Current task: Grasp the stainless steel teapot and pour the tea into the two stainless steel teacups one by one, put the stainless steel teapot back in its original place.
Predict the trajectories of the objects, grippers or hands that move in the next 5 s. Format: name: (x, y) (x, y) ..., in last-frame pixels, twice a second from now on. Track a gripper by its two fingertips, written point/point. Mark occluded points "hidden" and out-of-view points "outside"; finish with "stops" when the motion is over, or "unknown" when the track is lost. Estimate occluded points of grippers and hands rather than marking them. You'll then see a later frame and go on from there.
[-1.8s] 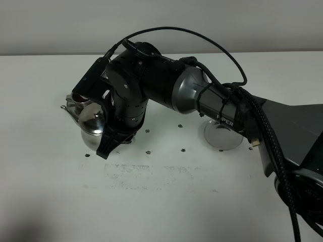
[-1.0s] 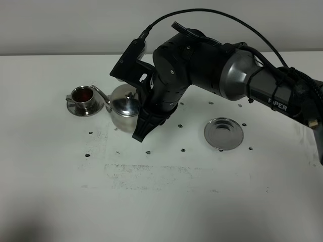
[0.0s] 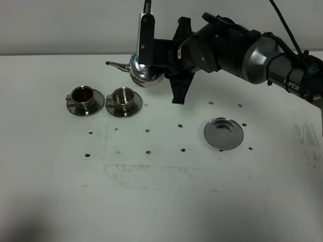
stainless steel teapot: (146, 69) (150, 75) (154, 76) (156, 78) (155, 76) (151, 72) (149, 71) stops
black robot gripper: (166, 73)/(167, 68) (168, 77)/(168, 72) (170, 76)/(169, 71) (171, 77)/(168, 72) (169, 74)/(166, 69) (165, 69)/(162, 64) (163, 67)/(159, 63) stops

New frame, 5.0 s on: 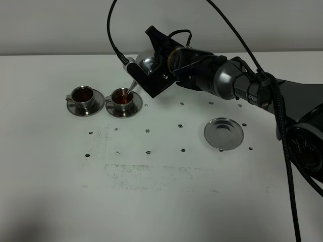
stainless steel teapot: (148, 70) (148, 69) (148, 69) (148, 69) (148, 69) (148, 68) (147, 68) (147, 67) (153, 59) (150, 90) (157, 104)
black robot gripper: (162, 66)/(158, 61) (162, 65)/(158, 61) (161, 65)/(157, 60) (161, 65)/(157, 60) (161, 65)/(157, 60) (161, 64)/(157, 59) (161, 64)/(157, 59) (162, 64)/(159, 59) (171, 64)/(172, 59) (170, 106)/(174, 101) (177, 123)/(181, 119)

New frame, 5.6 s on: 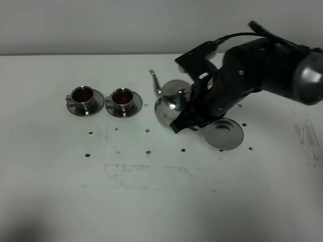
stainless steel teapot: (174, 103) (192, 109) (209, 114) (227, 120) (227, 122) stops
black robot gripper: (192, 125)/(197, 120) (208, 130)/(213, 126) (224, 135)/(228, 132) (240, 141)/(244, 137) (240, 142)/(244, 139) (239, 142)/(249, 136) (260, 127)/(274, 118) (294, 102)/(307, 95) outside outside outside

